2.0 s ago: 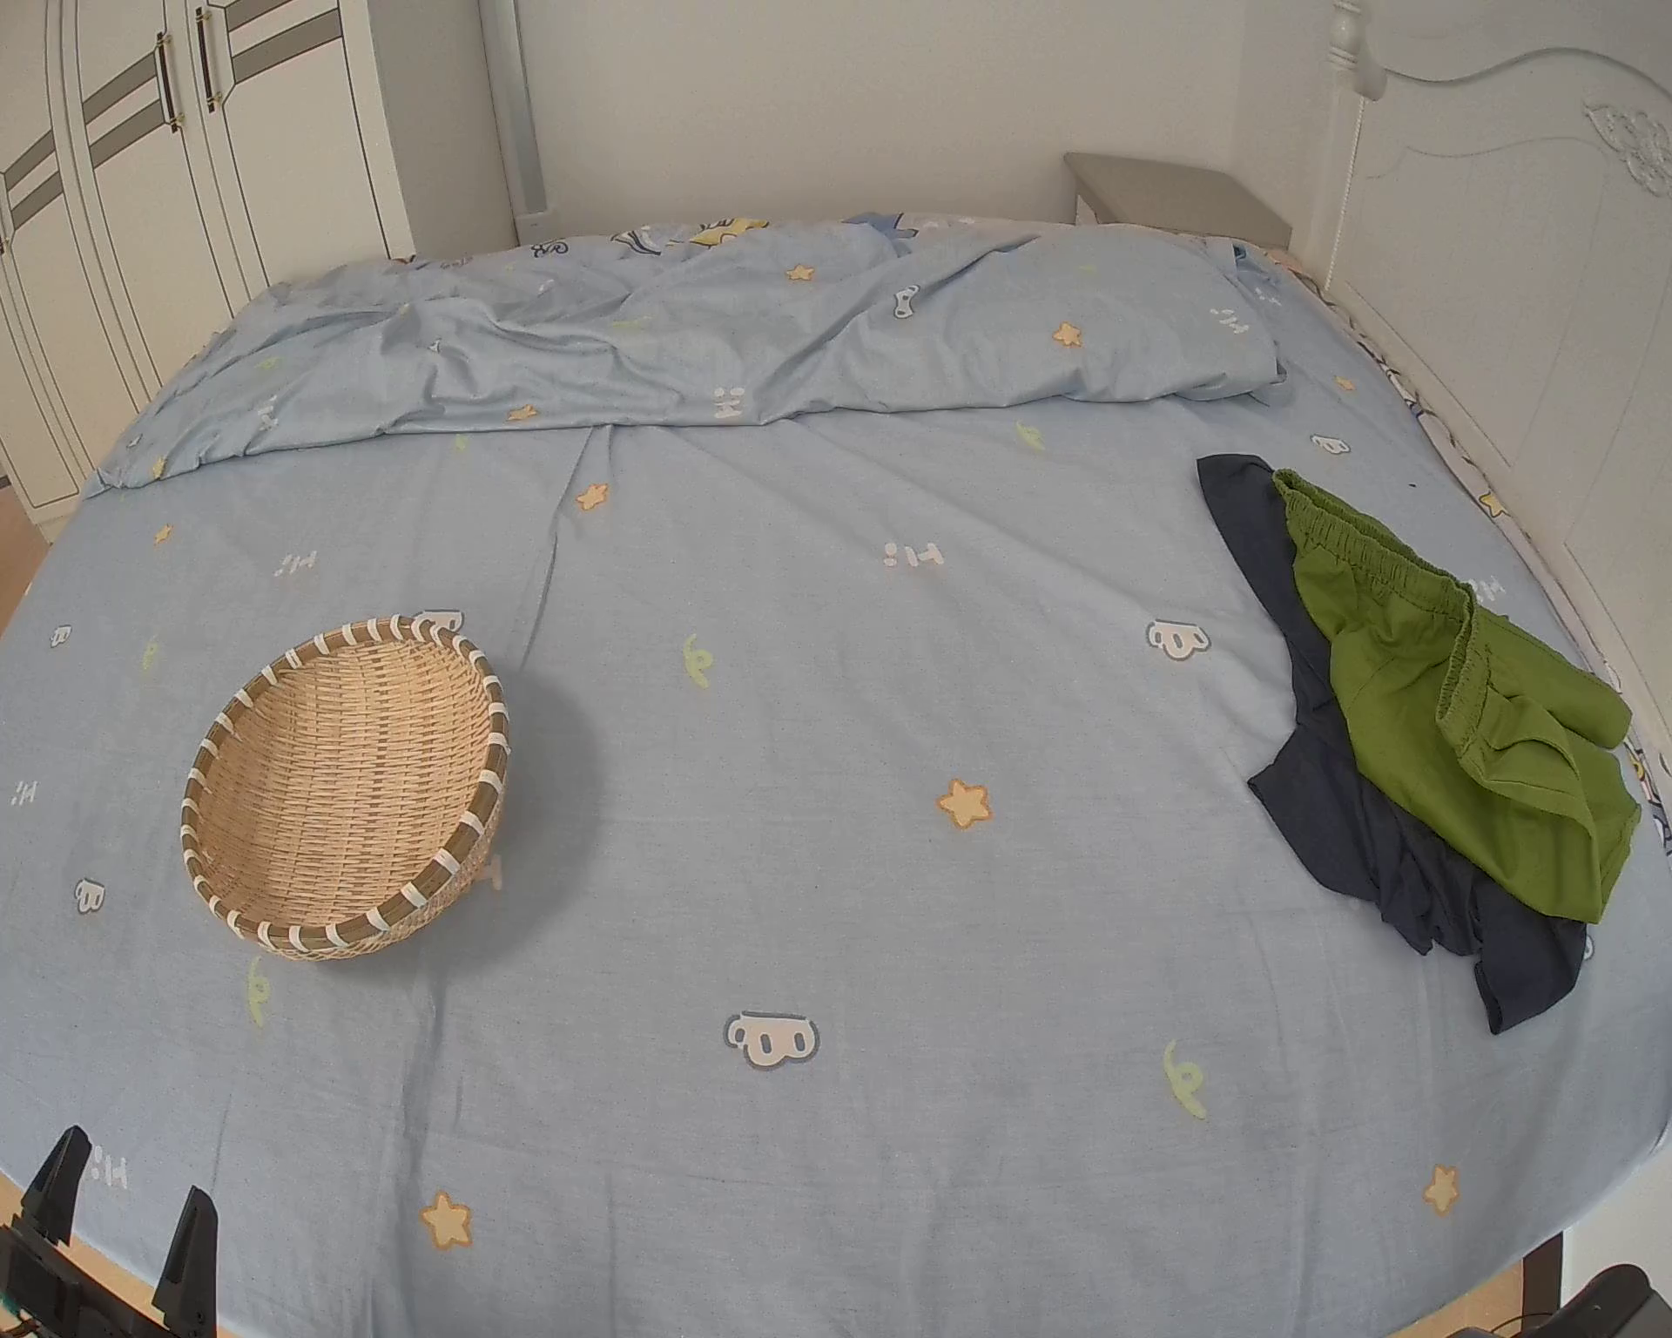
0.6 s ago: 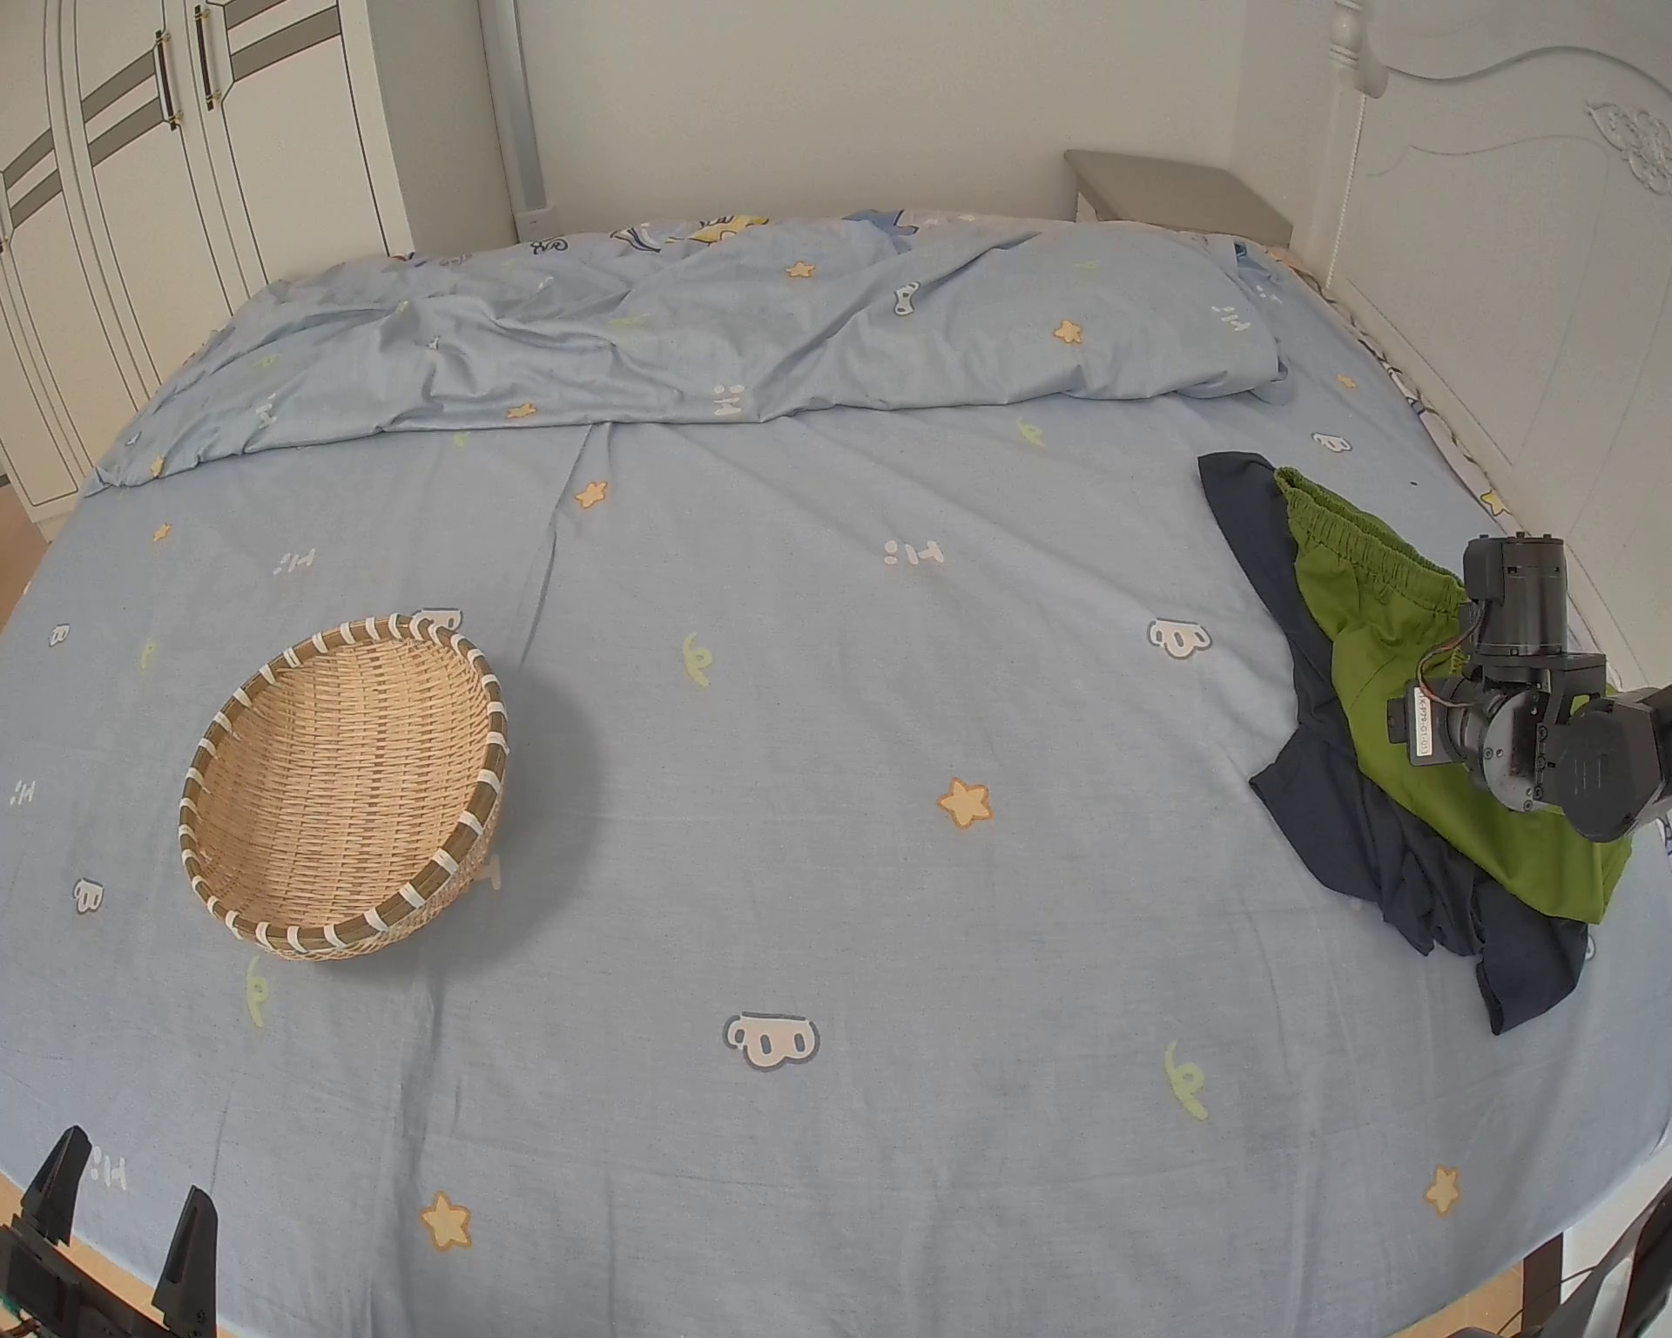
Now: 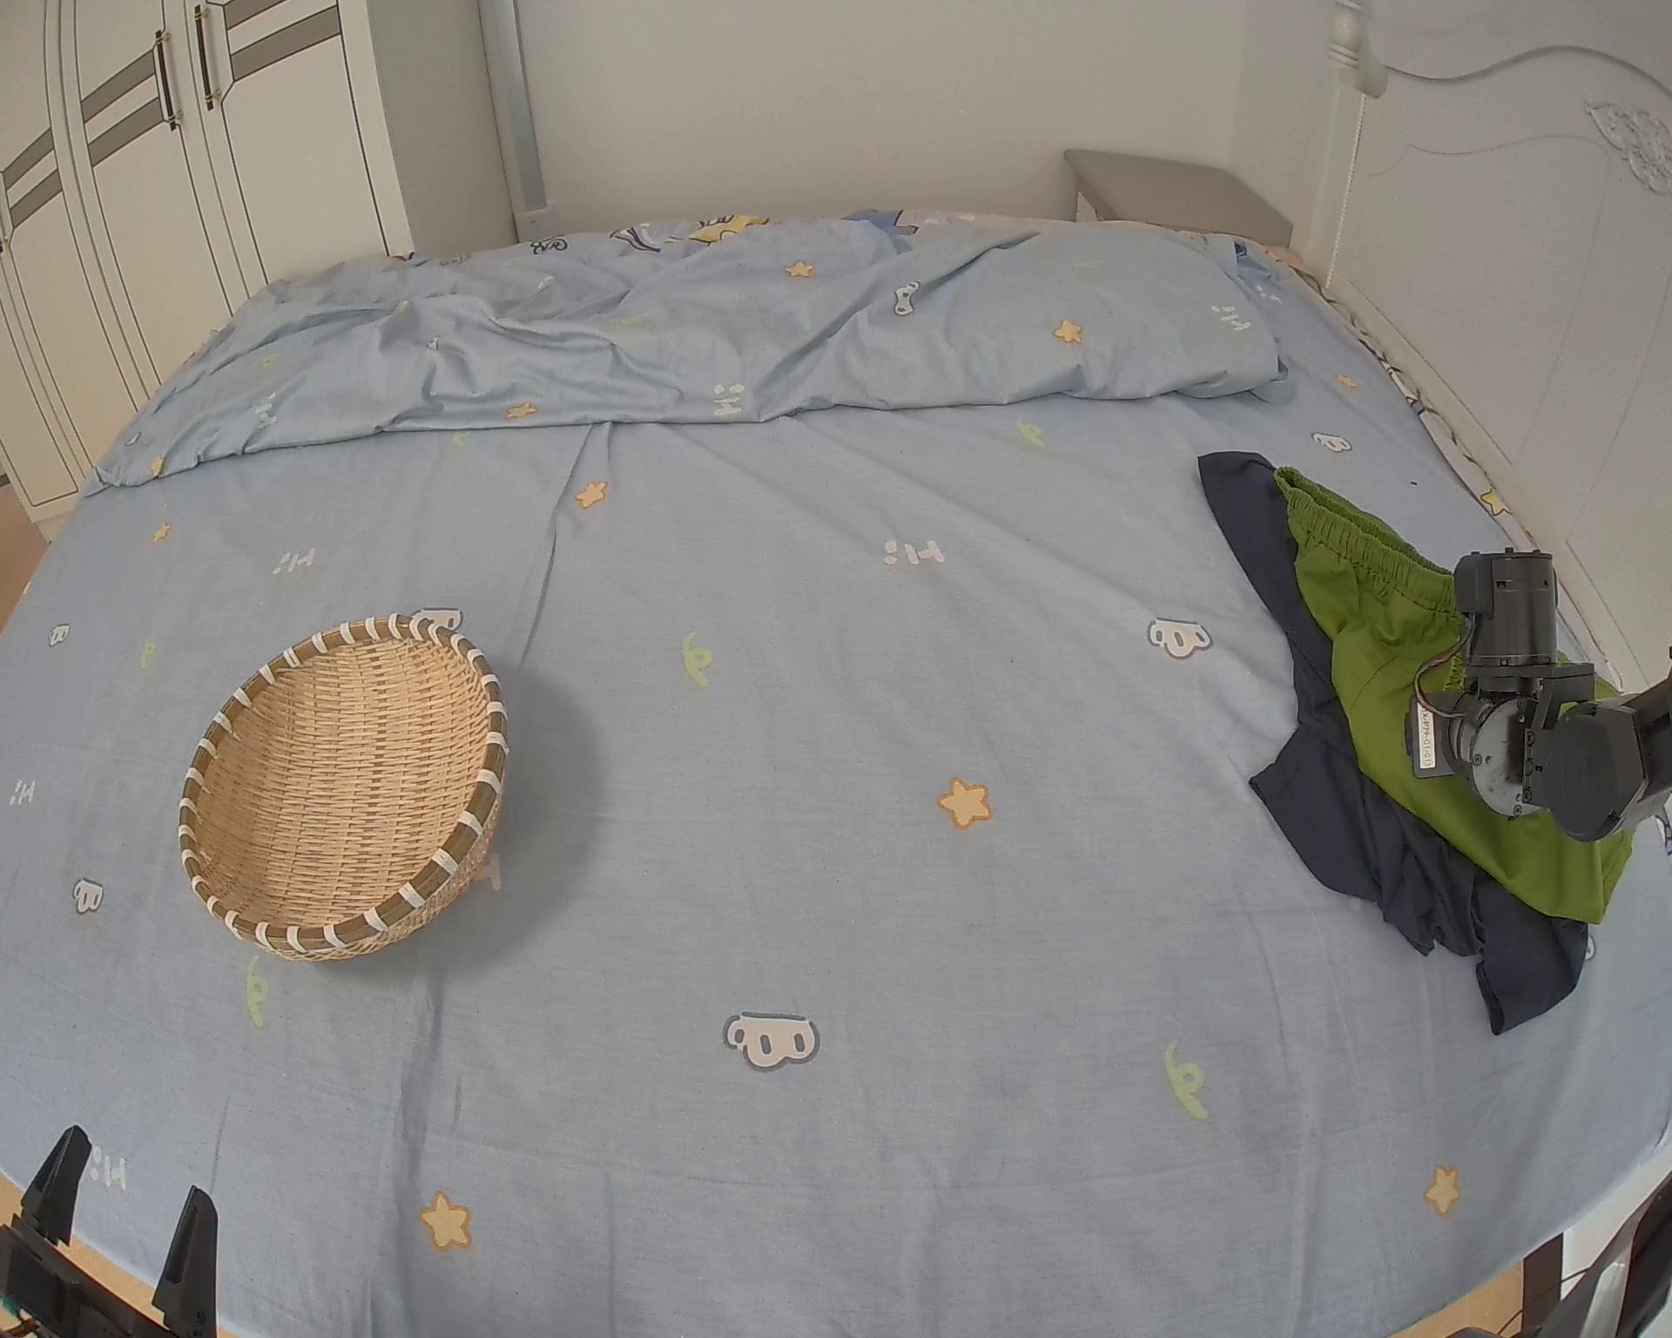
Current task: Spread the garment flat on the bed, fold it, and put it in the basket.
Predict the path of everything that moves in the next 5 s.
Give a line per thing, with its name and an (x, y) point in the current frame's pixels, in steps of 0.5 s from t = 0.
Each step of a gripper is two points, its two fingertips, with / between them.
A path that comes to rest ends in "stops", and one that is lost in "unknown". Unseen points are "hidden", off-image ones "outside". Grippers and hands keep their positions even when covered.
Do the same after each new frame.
green drawstring shorts: (1466, 708) (1466, 704) (1432, 707) (1351, 721) (1222, 806) (1083, 910) (1055, 930) stops
robot's left gripper: (76, 1122)/(192, 1186) (76, 1122)/(192, 1186) (76, 1122)/(192, 1186) (76, 1122)/(192, 1186) (76, 1122)/(192, 1186) (76, 1122)/(192, 1186) (76, 1122)/(194, 1187) (21, 1082)/(125, 1145) (55, 907)/(108, 962) (454, 990)/(535, 994) (634, 1085)/(720, 1056)
robot's right gripper: (1413, 722)/(1503, 707) (1450, 696)/(1462, 694) (1348, 677)/(1364, 676) (1155, 567)/(1176, 570) (757, 582)/(842, 585) (695, 796)/(926, 768) (1225, 680)/(1353, 724) (1428, 703)/(1495, 763) (1445, 726)/(1507, 779) (1397, 766)/(1473, 800) (1355, 798)/(1441, 822)

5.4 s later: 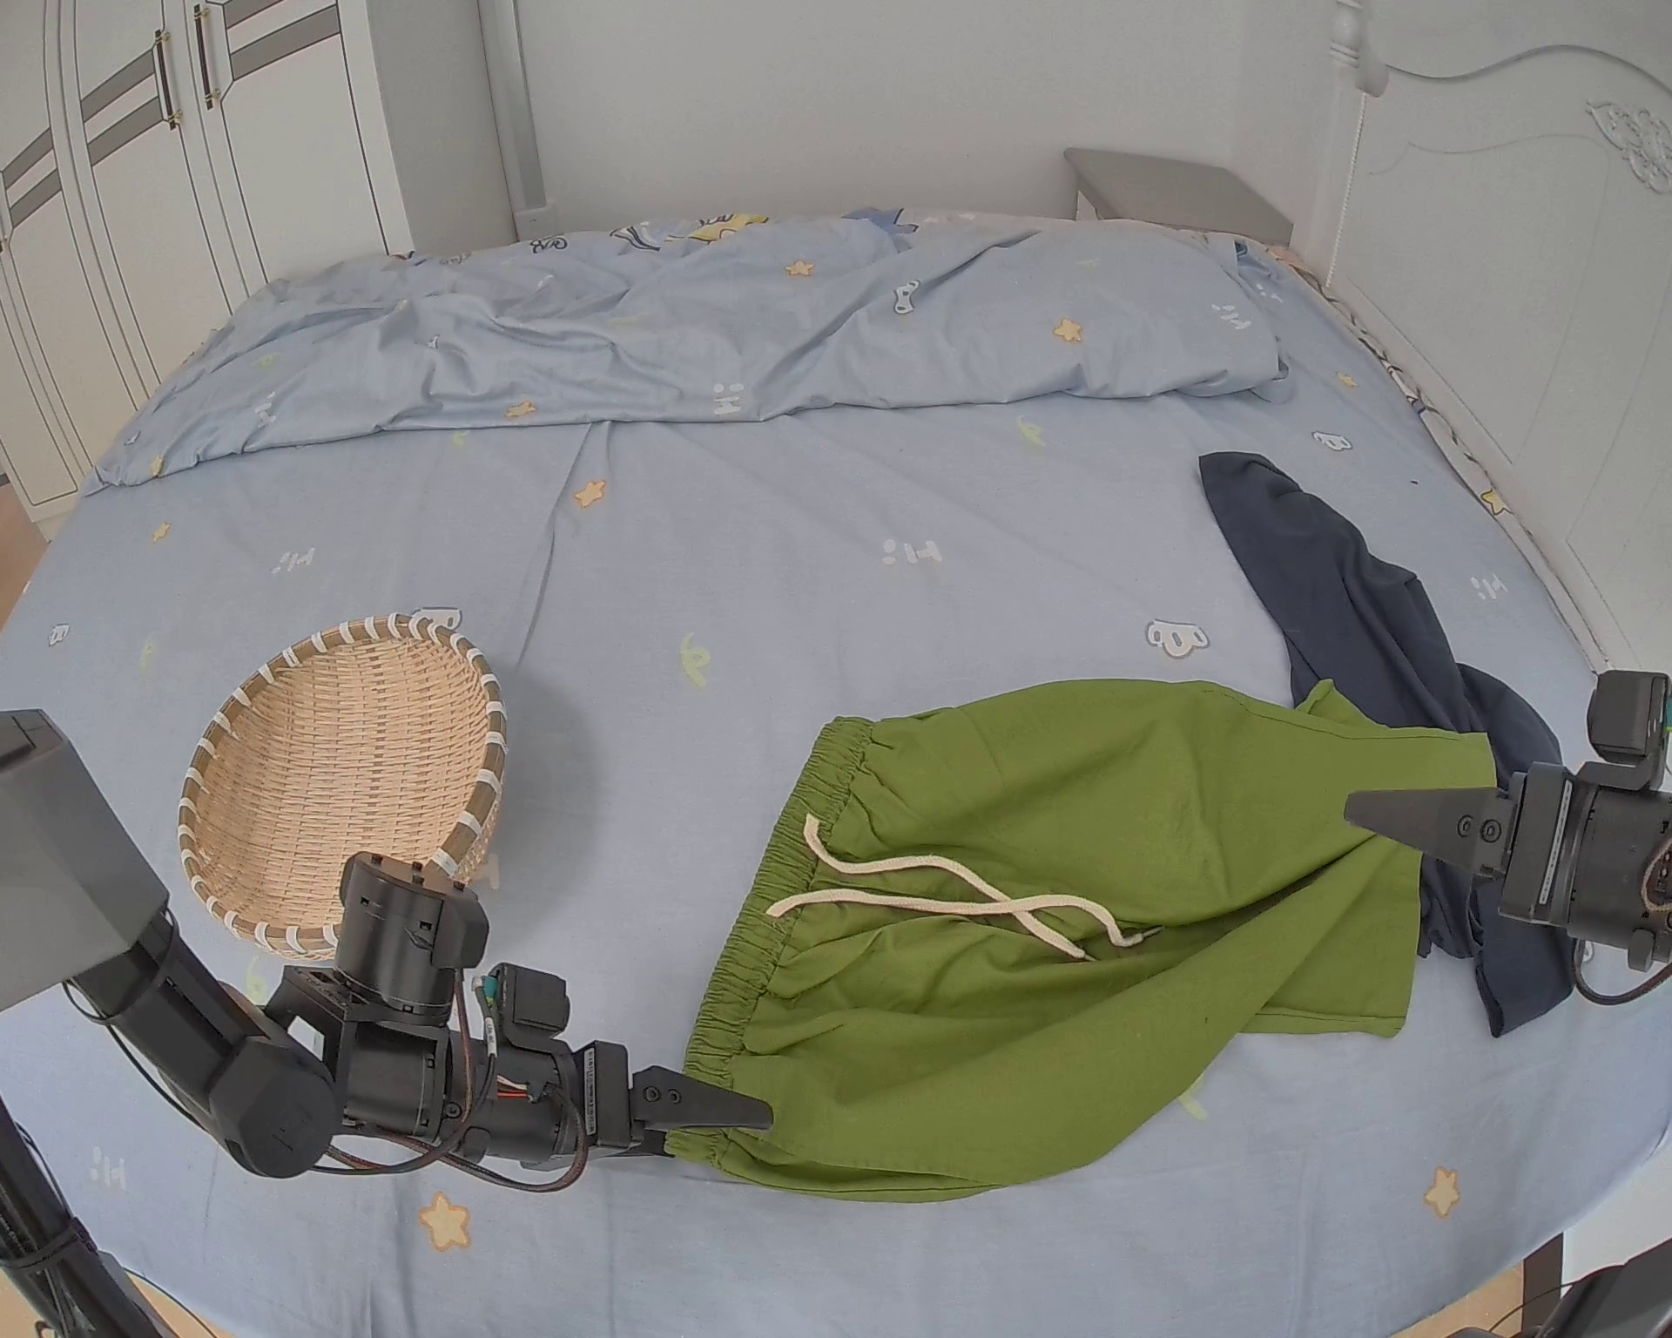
green drawstring shorts: (1055, 930) (1055, 926) (1039, 900) (1033, 883) (1032, 872) (1032, 871) (1032, 872) (1032, 873) (1032, 875) (995, 904) (955, 949)
robot's left gripper: (669, 1132)/(758, 1106) (728, 1114)/(740, 1111) (652, 1047)/(662, 1043) (605, 972)/(613, 967) (601, 921)/(608, 916) (604, 920)/(610, 915) (604, 925)/(611, 920) (606, 928)/(613, 923) (605, 930)/(612, 925) (556, 981)/(562, 975) (472, 1081)/(479, 1073)
robot's right gripper: (1343, 810)/(1432, 832) (1331, 824)/(1422, 843) (1328, 894)/(1423, 900) (1347, 1073)/(1423, 1051) (1300, 1098)/(1369, 1082) (1287, 1106)/(1349, 1104) (1266, 1077)/(1324, 1087) (1273, 1066)/(1325, 1084) (1315, 1063)/(1318, 1065) (1323, 1097)/(1326, 1099) (1323, 1117)/(1327, 1118)

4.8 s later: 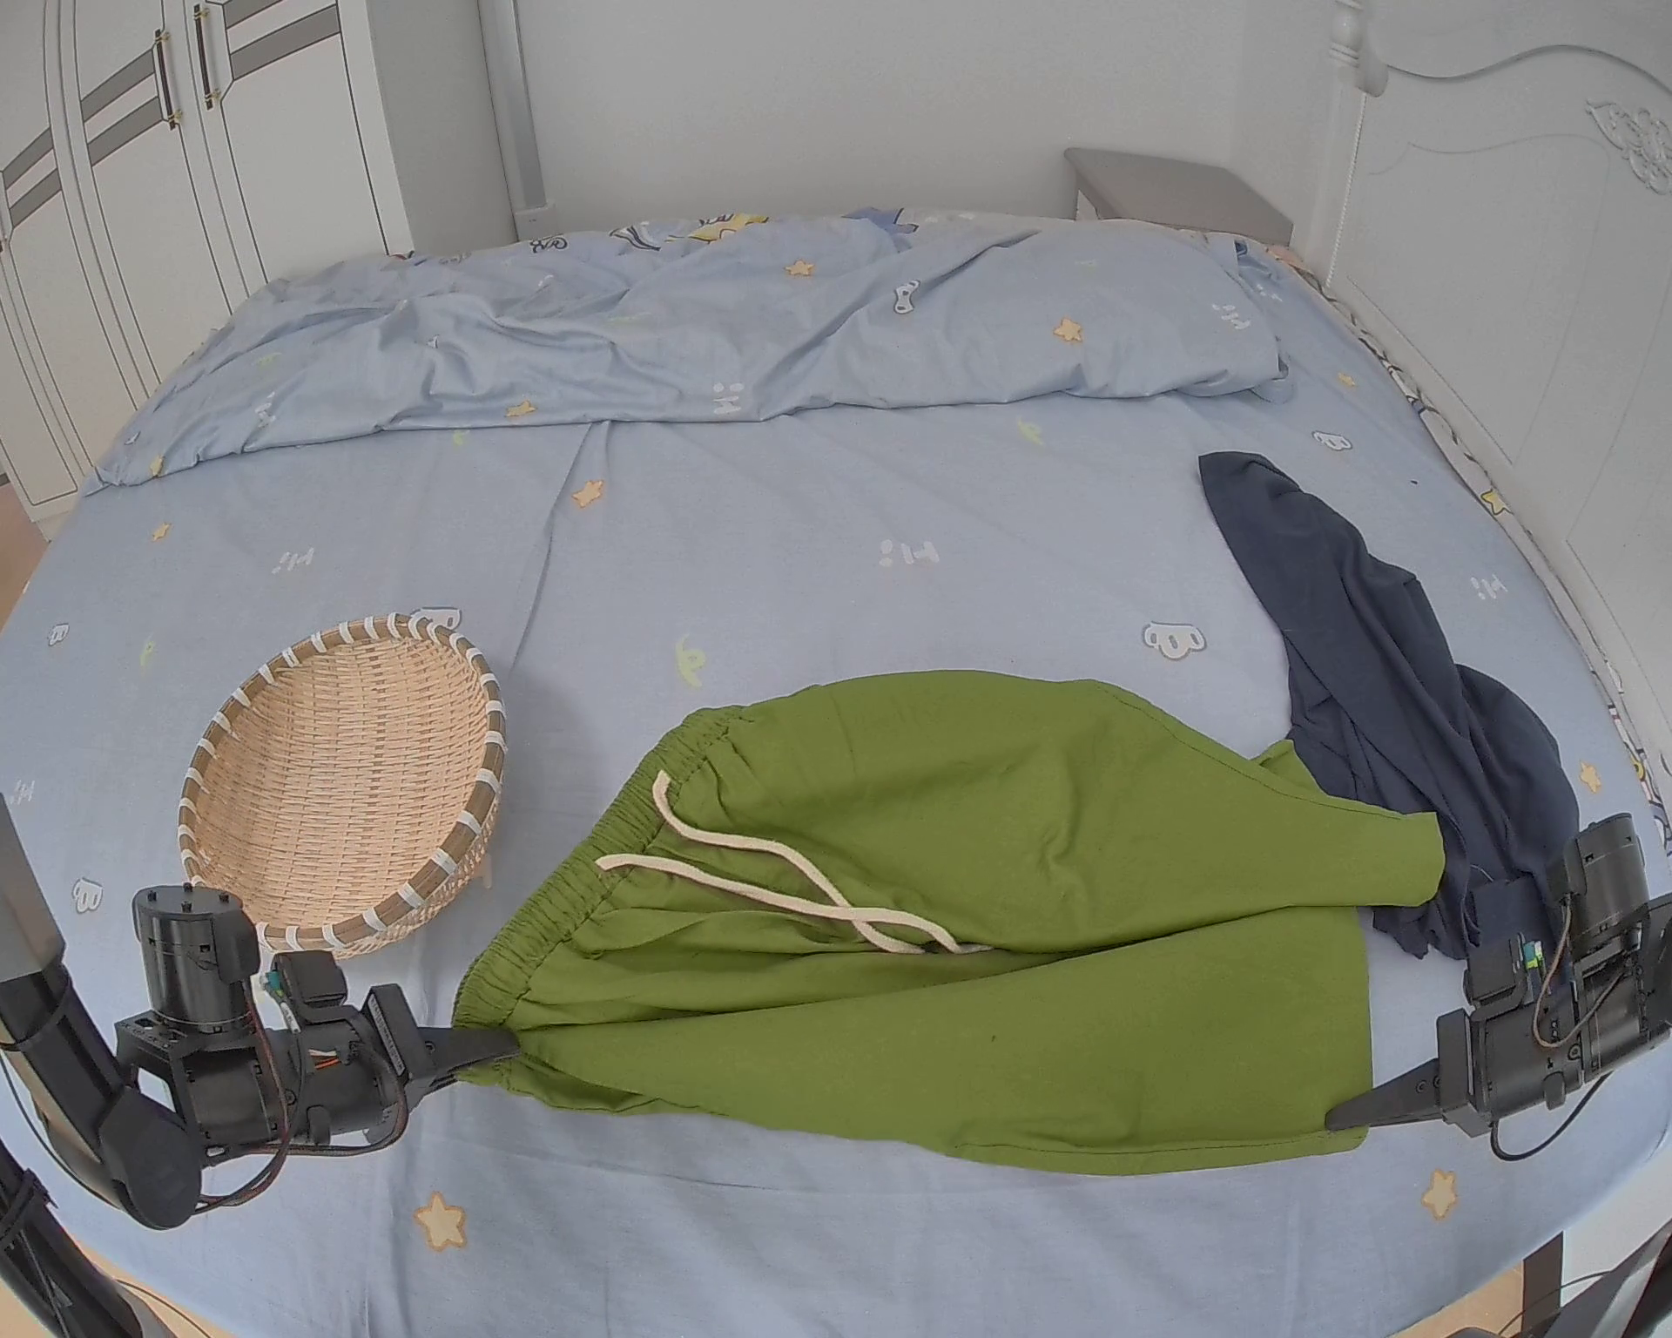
green drawstring shorts: (967, 925) (939, 985) (914, 1041) (912, 1063) stops
robot's left gripper: (497, 1035)/(503, 1027) (455, 1171)/(462, 1163) (444, 1208)/(453, 1204) (461, 1267)/(471, 1264) (469, 1293)/(479, 1292) (468, 1301)/(482, 1300) (428, 1296)/(518, 1286) (364, 1129)/(445, 1109) (482, 805)/(578, 735) (581, 771)/(688, 709) (590, 795)/(699, 737)
robot's right gripper: (1323, 1119)/(1327, 1120) (1327, 1146)/(1330, 1146) (1330, 1223)/(1335, 1222) (1316, 1245)/(1321, 1244) (1311, 1254)/(1315, 1254) (1282, 1256)/(1334, 1249) (1271, 1251)/(1339, 1240) (1314, 1146)/(1378, 1126) (1400, 863)/(1461, 844) (1413, 794)/(1474, 774) (1408, 803)/(1469, 782)

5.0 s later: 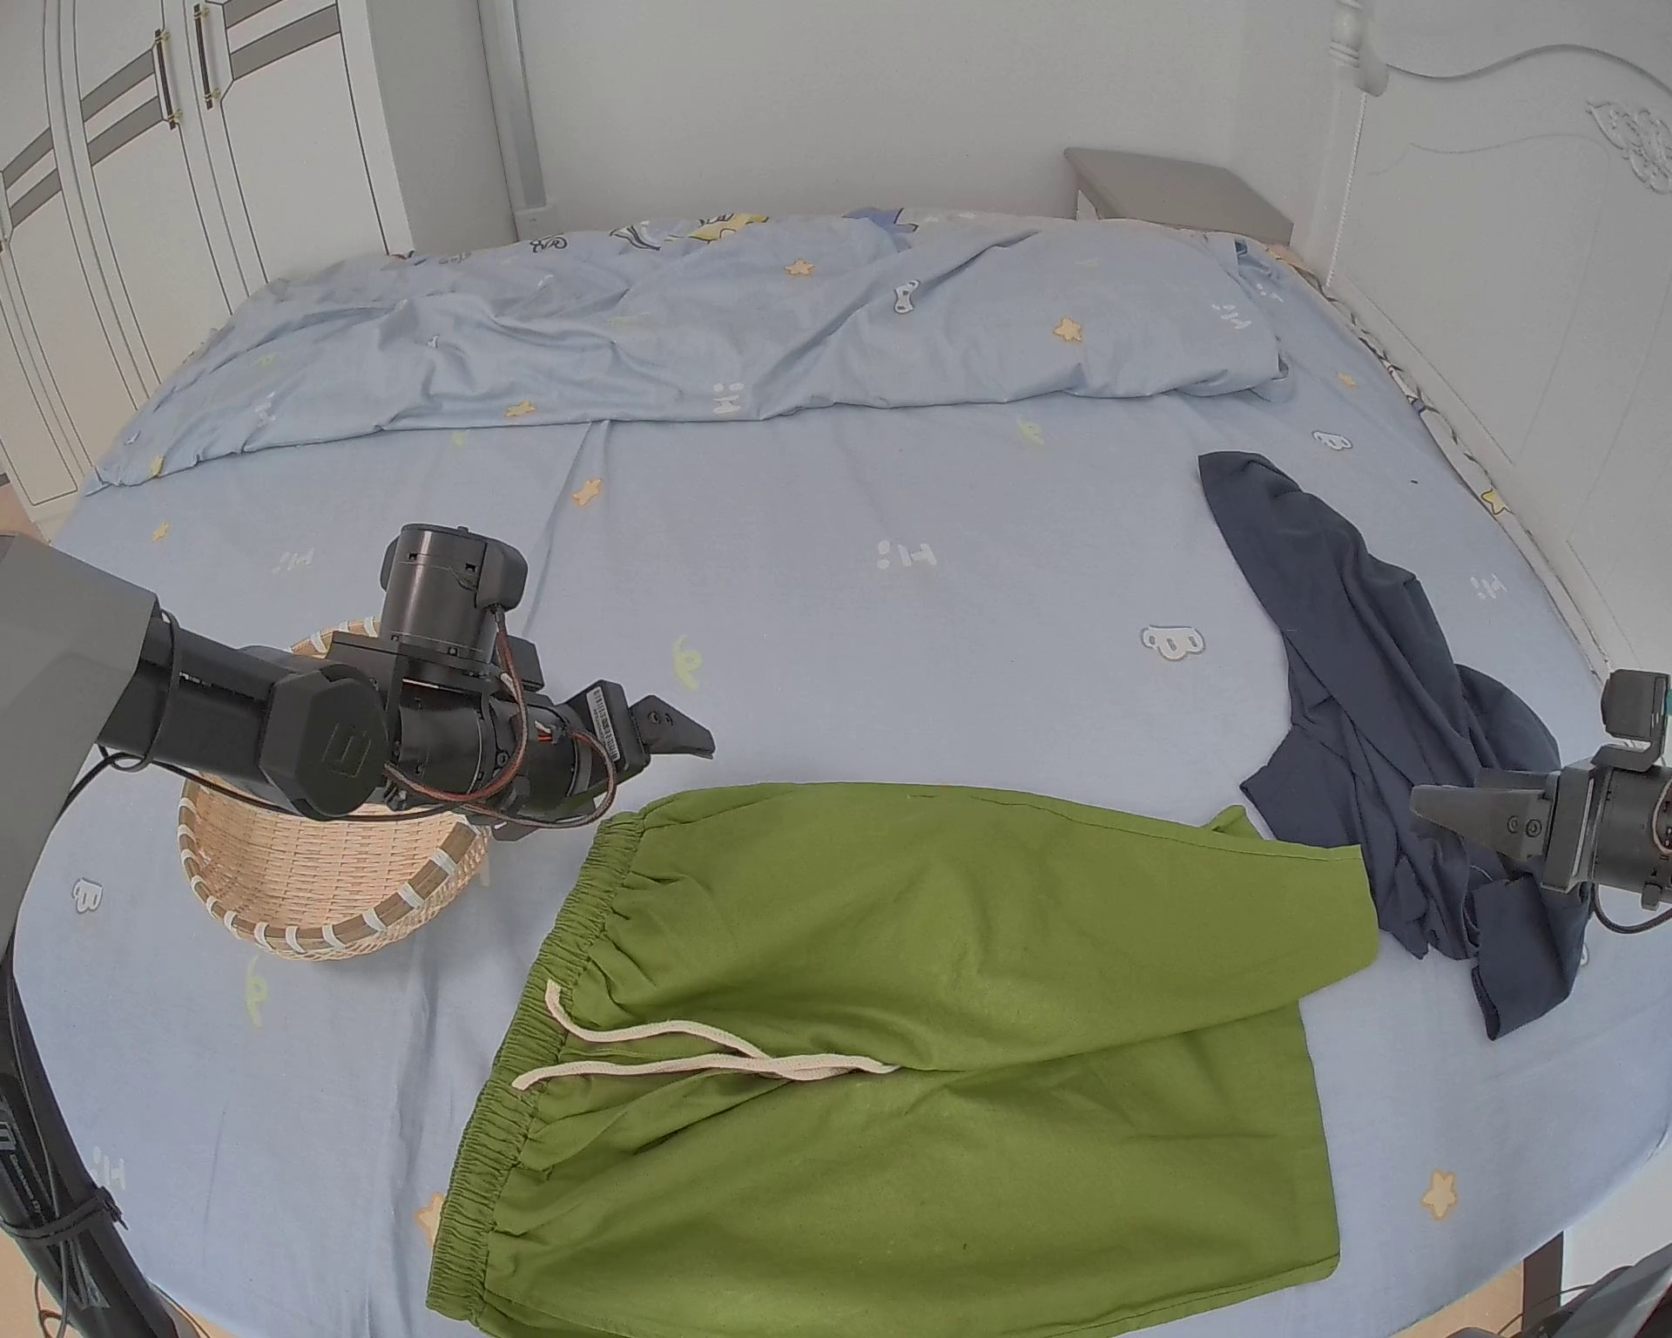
woven wicker basket: (342, 787) (326, 787) (309, 788) (293, 789) stops
robot's left gripper: (590, 795)/(699, 737) (545, 796)/(654, 735) (515, 808)/(622, 745) (551, 857)/(659, 801) (619, 828)/(629, 823) (560, 774)/(567, 769) stops
robot's right gripper: (1408, 803)/(1469, 782) (1396, 817)/(1457, 794) (1386, 828)/(1448, 804) (1383, 832)/(1445, 808) (1380, 835)/(1442, 809) (1378, 835)/(1440, 812) (1335, 810)/(1401, 801) (1260, 770)/(1328, 772) (1226, 808)/(1293, 809) (1255, 810)/(1260, 810) (1273, 789)/(1278, 789)

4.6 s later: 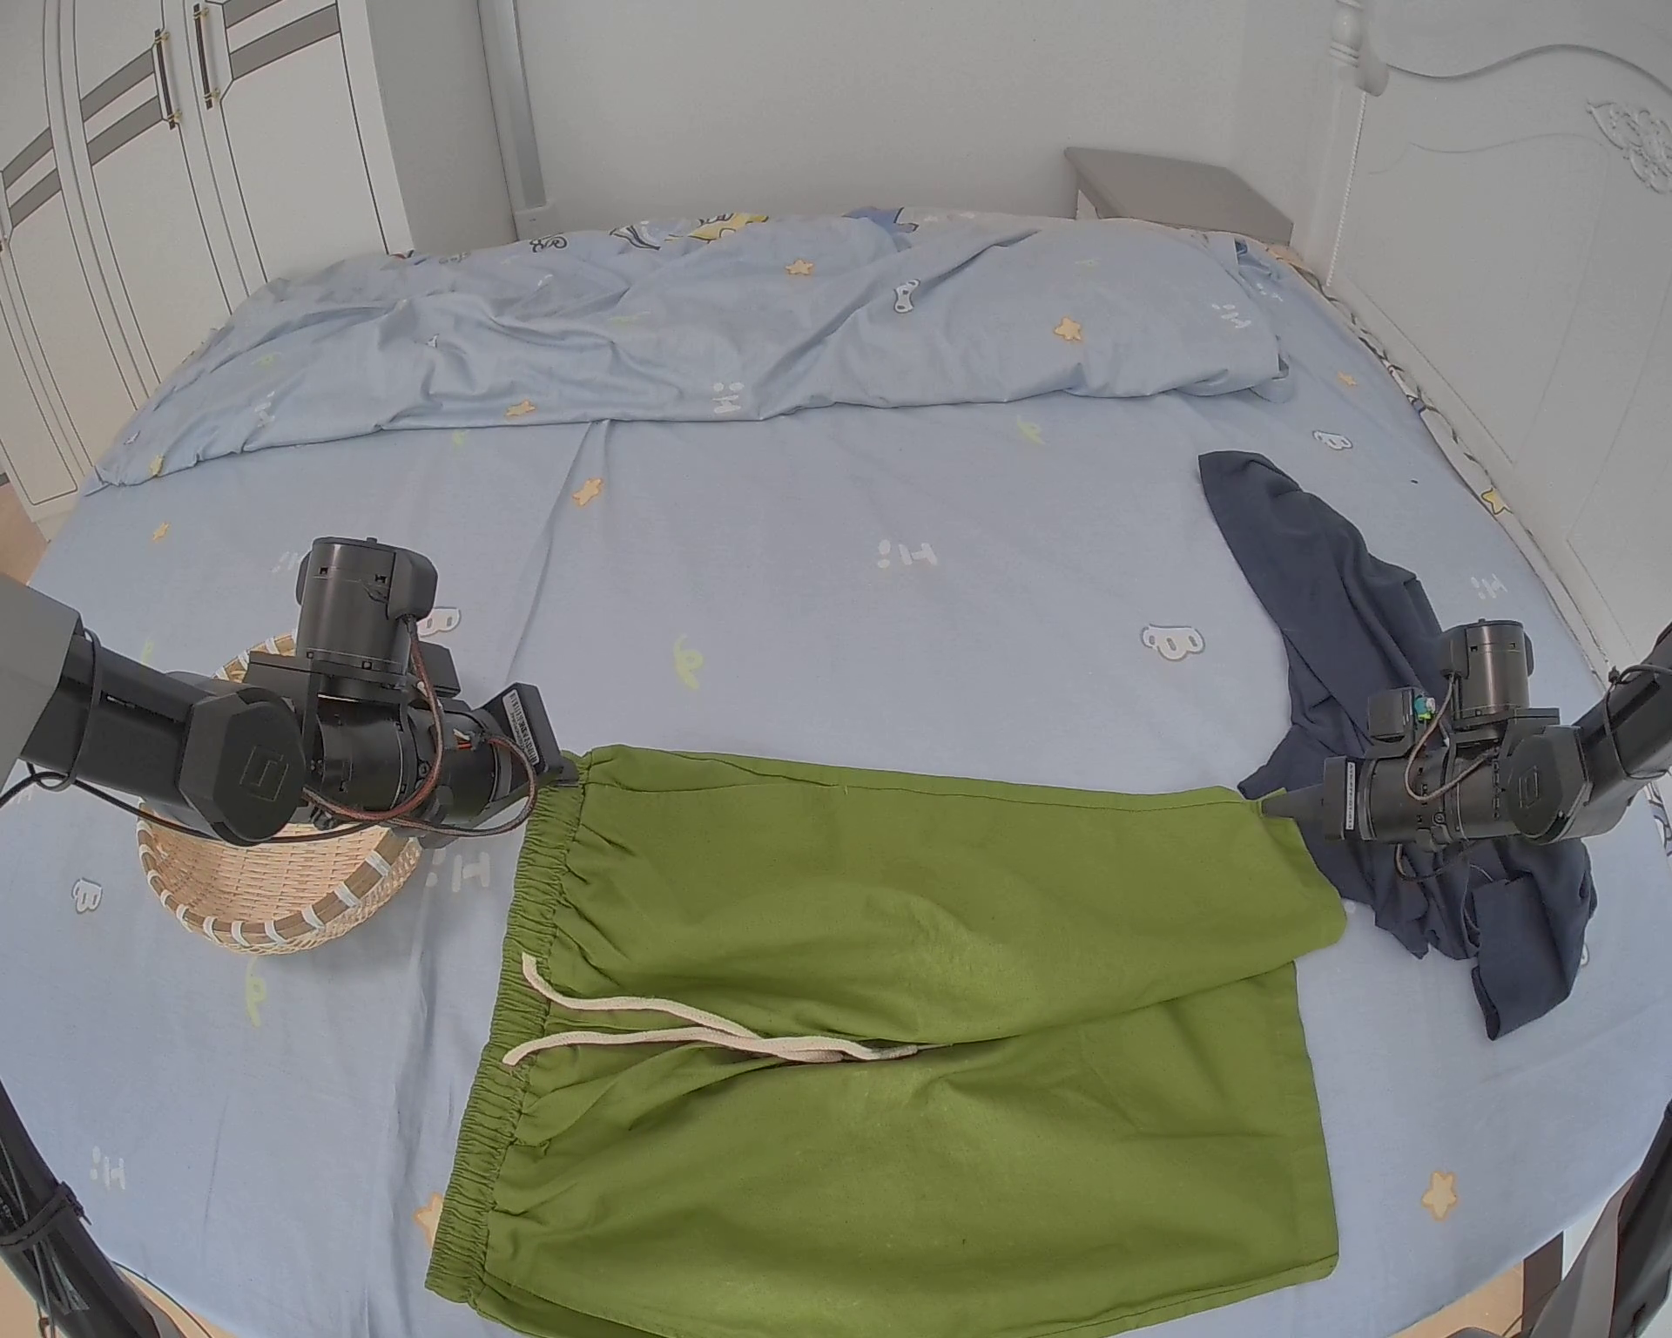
green drawstring shorts: (894, 1053) (894, 1048) (894, 1014) (891, 985) (888, 956) (886, 946) (883, 936) (886, 938) (881, 960) stops
robot's left gripper: (558, 768)/(565, 763) (555, 764)/(563, 759) (522, 730)/(529, 725) (493, 698)/(500, 693) (475, 681)/(482, 676) (472, 680)/(479, 675) (458, 663)/(465, 658) (445, 675)/(476, 651) (430, 698)/(522, 629) (443, 725)/(540, 651) (433, 1066)/(510, 998)
robot's right gripper: (1258, 808)/(1262, 808) (1278, 779)/(1283, 779) (1255, 662)/(1260, 662) (1202, 565)/(1208, 566) (1165, 526)/(1171, 526) (1124, 488)/(1130, 489) (1127, 498)/(1133, 499) (1120, 508)/(1131, 509) (1076, 515)/(1168, 524) (1158, 572)/(1250, 599) (1261, 788)/(1342, 814)

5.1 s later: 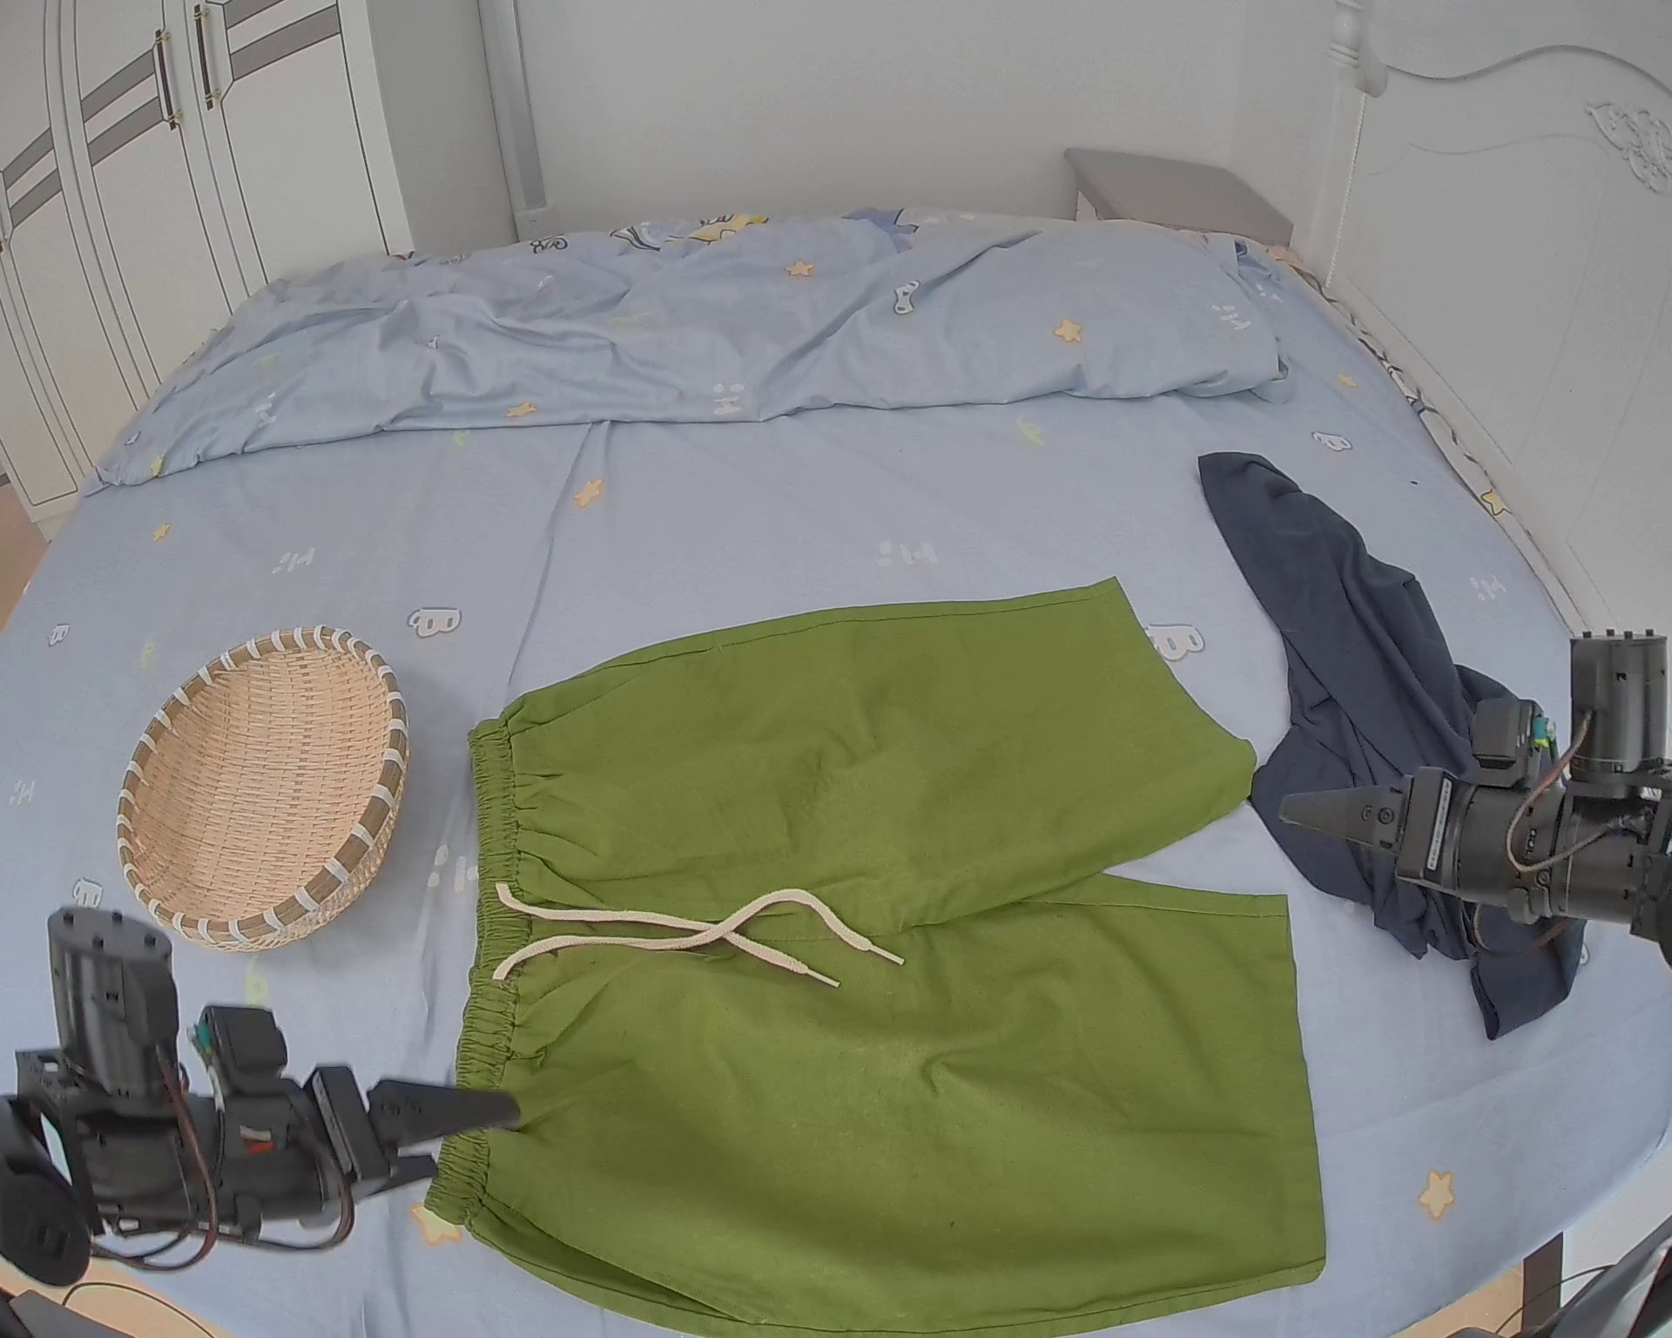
green drawstring shorts: (880, 964) (880, 964) (880, 964) (880, 964) (876, 966) (873, 967) (873, 967) (873, 967) (873, 970) (873, 959) (883, 886)
robot's left gripper: (429, 1144)/(503, 1087) (424, 1234)/(502, 1193) (438, 1209)/(518, 1164) (472, 1176)/(481, 1170) (431, 1163)/(439, 1157) (429, 1161)/(436, 1155) (428, 1157)/(436, 1151) (427, 1155)/(435, 1149) (424, 1156)/(432, 1150) (418, 1155)/(425, 1149) (409, 1096)/(417, 1088)
robot's right gripper: (1278, 808)/(1356, 833) (1315, 826)/(1386, 847) (1315, 830)/(1387, 851) (1315, 831)/(1387, 852) (1309, 978)/(1384, 983) (1274, 1256)/(1341, 1230) (1247, 1290)/(1314, 1263) (1211, 1303)/(1281, 1274) (1244, 1283)/(1251, 1281) (1274, 1244)/(1279, 1243) (1312, 1027)/(1317, 1028)

